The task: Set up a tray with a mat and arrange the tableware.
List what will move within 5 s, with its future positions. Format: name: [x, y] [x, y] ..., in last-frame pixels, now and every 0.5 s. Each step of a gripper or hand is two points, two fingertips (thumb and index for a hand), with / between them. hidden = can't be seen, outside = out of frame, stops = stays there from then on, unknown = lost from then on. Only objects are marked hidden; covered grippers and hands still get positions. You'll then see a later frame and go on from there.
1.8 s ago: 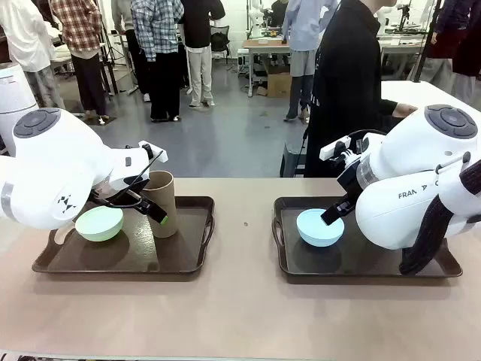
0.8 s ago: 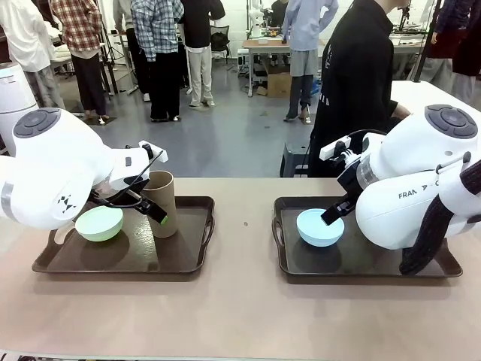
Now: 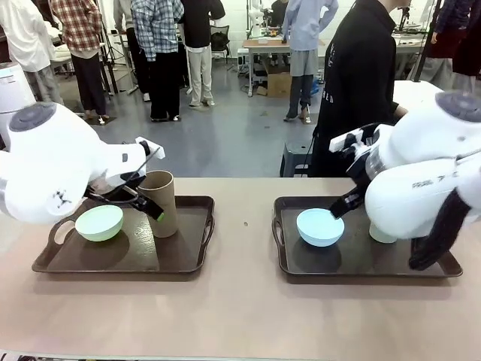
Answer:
light blue cloth mat: hidden hidden hidden hidden [405, 99] [360, 105] [315, 110] [270, 116] [228, 121] [198, 127] [183, 135]
hand on the left: [408, 112]/[413, 118] [414, 101]/[419, 107] [420, 91]/[426, 96] [422, 84]/[428, 89] [400, 89]/[401, 96] [354, 93]/[354, 99] [309, 96]/[308, 102] [264, 100]/[261, 105] [221, 104]/[217, 109] [188, 110]/[184, 114] [168, 121]/[161, 124]
hand on the right: outside outside outside [410, 82]/[417, 85] [396, 87]/[404, 91] [357, 94]/[362, 100] [317, 101]/[321, 108] [278, 108]/[280, 117] [241, 114]/[241, 124] [211, 116]/[214, 127] [196, 124]/[201, 134]
robot's left gripper: [157, 216]/[132, 200] [93, 215]/[63, 197] [102, 197]/[74, 184] [77, 179]/[62, 178] outside outside stops
robot's right gripper: [366, 198]/[337, 213] [451, 210]/[411, 224] [414, 184]/[383, 189] [414, 146]/[394, 132] outside outside outside outside outside outside outside

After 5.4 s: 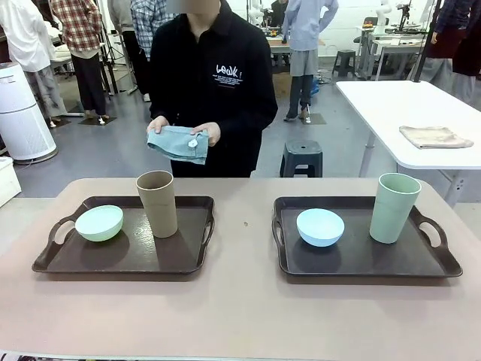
light blue cloth mat: [177, 144] [161, 152] [150, 156] [144, 156] [147, 154] [152, 151] [159, 149] [159, 141] [160, 133] [163, 128] [171, 126]
hand on the left: [158, 131]/[149, 134] [137, 141]/[127, 144] [123, 147]/[111, 150] [117, 146]/[105, 149] [120, 142]/[108, 145] [125, 139]/[113, 142] [132, 135]/[119, 138] [137, 121]/[132, 129] [142, 106]/[145, 120] [149, 97]/[155, 113] [158, 95]/[161, 108]
hand on the right: [192, 132]/[199, 141] [176, 139]/[185, 148] [164, 144]/[174, 152] [159, 143]/[170, 151] [163, 140]/[173, 148] [169, 137]/[179, 146] [175, 134]/[186, 143] [173, 125]/[180, 134] [170, 117]/[174, 125] [168, 107]/[168, 114] [168, 94]/[163, 100]
robot's left gripper: outside outside outside outside outside outside outside outside [8, 109]/[2, 92] stops
robot's right gripper: outside outside outside outside outside outside outside [455, 36]/outside outside outside/[342, 2] [269, 129]/[259, 157]

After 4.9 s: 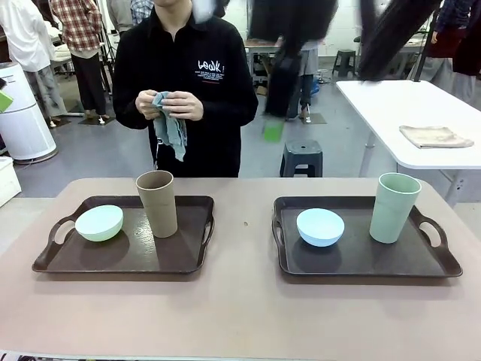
light blue cloth mat: [170, 126] [174, 129] [169, 124] [156, 122] [143, 120] [141, 113] [145, 108] [166, 114] [180, 118] [183, 120] [180, 116]
hand on the left: [156, 94]/[159, 109] [164, 98]/[171, 106] [143, 101]/[149, 111] [125, 91]/[126, 99] [107, 81]/[103, 87] [107, 55]/[100, 61] [117, 32]/[108, 40] [148, 42]/[142, 53] [166, 51]/[165, 65] [164, 59]/[171, 73] [161, 58]/[162, 65]
hand on the right: [167, 96]/[162, 102] [173, 87]/[167, 91] [183, 77]/[188, 83] [192, 83]/[196, 89] [200, 88]/[204, 96] [192, 109]/[192, 116] [181, 122]/[176, 128] [175, 87]/[170, 92] [173, 65]/[168, 69] [178, 62]/[173, 66] [180, 64]/[175, 71]
robot's left gripper: [7, 106]/[1, 88] [7, 106]/[1, 88] [7, 105]/[1, 87] [7, 105]/[1, 87] [7, 105]/[1, 87] [7, 105]/[1, 87] [7, 105]/[1, 87] [11, 117]/[0, 101] [46, 180]/[16, 171] [47, 177]/[16, 168] [66, 195]/[32, 189]
robot's right gripper: [282, 102]/[274, 130] [247, 163]/[233, 188] [227, 186]/[210, 204] [168, 196]/[142, 198] [167, 204]/[141, 205] [172, 197]/[147, 200] [201, 186]/[183, 201] [199, 185]/[183, 202] [196, 179]/[188, 200] [195, 178]/[188, 200] [189, 184]/[185, 205]

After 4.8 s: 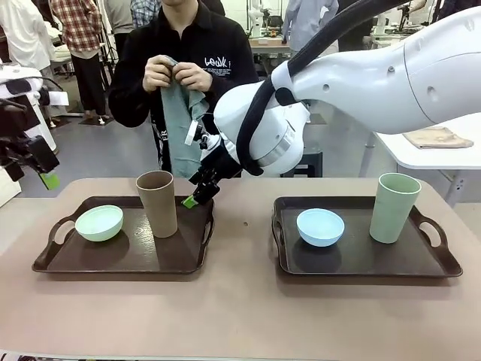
light blue cloth mat: [184, 120] [174, 111] [174, 110] [179, 115] [185, 120] [184, 121] [182, 122] [180, 122] [173, 121] stops
hand on the left: [170, 60]/[171, 68] [147, 54]/[150, 59] [144, 56]/[148, 59] [156, 63]/[157, 67] [167, 71]/[167, 74] [169, 72]/[169, 76] [171, 74]/[172, 78] [171, 76]/[172, 80] [164, 77]/[162, 84] [151, 80]/[154, 87] [151, 79]/[149, 86]
hand on the right: [178, 65]/[173, 71] [183, 64]/[179, 70] [184, 65]/[180, 70] [181, 66]/[178, 71] [177, 68]/[176, 71] [180, 70]/[177, 74] [182, 73]/[179, 76] [181, 76]/[177, 79] [171, 81]/[164, 86] [175, 83]/[168, 90] [183, 82]/[176, 90]
robot's left gripper: [54, 188]/[21, 181] [80, 198]/[45, 193] [87, 206]/[53, 202] [88, 211]/[54, 206] [93, 219]/[60, 215] [102, 221]/[71, 218] [106, 217]/[76, 217] [103, 223]/[86, 223] [96, 224]/[91, 224] [91, 214]/[89, 214] [84, 217]/[77, 217]
robot's right gripper: [191, 184]/[186, 204] [186, 186]/[182, 206] [182, 190]/[177, 208] [177, 196]/[174, 214] [168, 204]/[166, 221] [164, 204]/[162, 221] [163, 203]/[161, 221] stops

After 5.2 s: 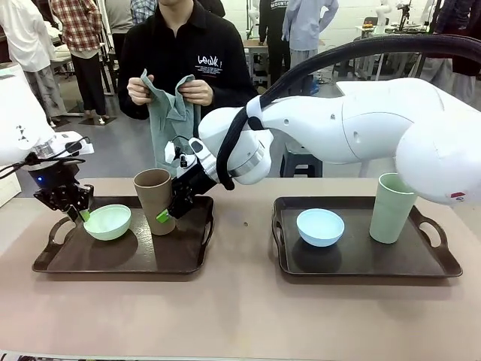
light green bowl: [107, 222] [109, 222] [110, 221] [107, 215] [84, 184] [67, 160] [65, 159] stops
tall brown cup: [156, 202] [156, 202] [155, 202] [154, 197] [147, 167] [136, 149] [132, 146] [128, 143] stops
light blue cloth mat: [174, 122] [170, 122] [167, 121] [165, 120] [169, 117] [156, 131] [140, 166] [123, 201] [120, 230] [121, 247] [122, 246]
hand on the left: [152, 77]/[147, 85] [136, 75]/[134, 83] [121, 73]/[122, 80] [109, 70]/[111, 77] [111, 67]/[108, 73] [86, 91]/[86, 97] [61, 142]/[51, 146] [35, 193]/[17, 195] [34, 230]/[5, 234] [59, 228]/[29, 237] [94, 195]/[71, 208]
hand on the right: [186, 82]/[179, 89] [198, 81]/[189, 89] [210, 79]/[200, 89] [219, 78]/[208, 88] [217, 76]/[209, 85] [209, 99]/[204, 108] [208, 145]/[205, 156] [207, 192]/[206, 205] [200, 222]/[202, 235] [202, 219]/[207, 231] [212, 193]/[217, 201]
robot's left gripper: [86, 220]/[76, 220] [96, 221]/[87, 221] [95, 226]/[94, 226] [93, 221]/[93, 221] [67, 189]/[67, 189] [37, 149]/[37, 149] [43, 159]/[43, 159] stops
robot's right gripper: [159, 204]/[159, 219] [159, 204]/[159, 220] [158, 205]/[157, 221] [158, 205]/[158, 221] [153, 172]/[150, 189] [136, 144]/[132, 167] stops

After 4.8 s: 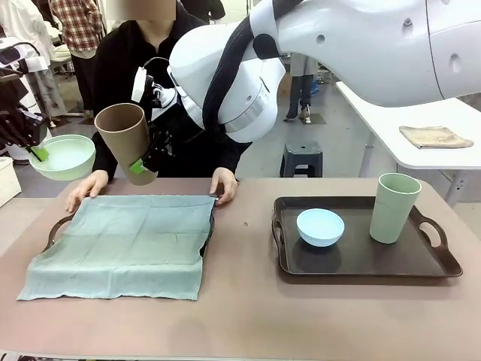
light green bowl: [62, 157] [62, 157] [62, 157] [71, 181] [83, 193] [94, 205] [106, 216] [110, 226] stops
tall brown cup: [127, 143] [127, 143] [127, 143] [144, 159] [150, 174] [156, 189] [161, 205] [160, 208] [161, 206] [165, 205] [165, 205]
hand on the left: [93, 196]/[69, 209] [95, 193]/[74, 205] [156, 160]/[152, 166] outside outside outside outside outside [285, 153]/[284, 159] [305, 139]/[302, 147] [359, 135]/[357, 143]
hand on the right: [211, 193]/[216, 203] [213, 193]/[218, 197] [218, 160]/[216, 166] [192, 172]/[194, 177] [185, 168]/[187, 175] [178, 165]/[180, 173] [178, 157]/[181, 167] outside outside outside outside
robot's left gripper: [43, 158]/[43, 158] [43, 158]/[43, 158] [43, 158]/[43, 158] [53, 184]/[53, 184] [65, 203]/[65, 203] [74, 210]/[74, 210] [89, 218]/[89, 218] [94, 227]/[90, 227] [94, 233]/[78, 233] [81, 218]/[48, 218] [55, 194]/[17, 194]
robot's right gripper: [137, 146]/[133, 169] [137, 146]/[133, 169] [137, 146]/[133, 169] [151, 163]/[147, 183] [162, 179]/[156, 197] [162, 187]/[157, 204] [165, 207]/[162, 225] [164, 208]/[162, 228] [171, 205]/[167, 226] [187, 191]/[177, 210] [203, 185]/[192, 204]

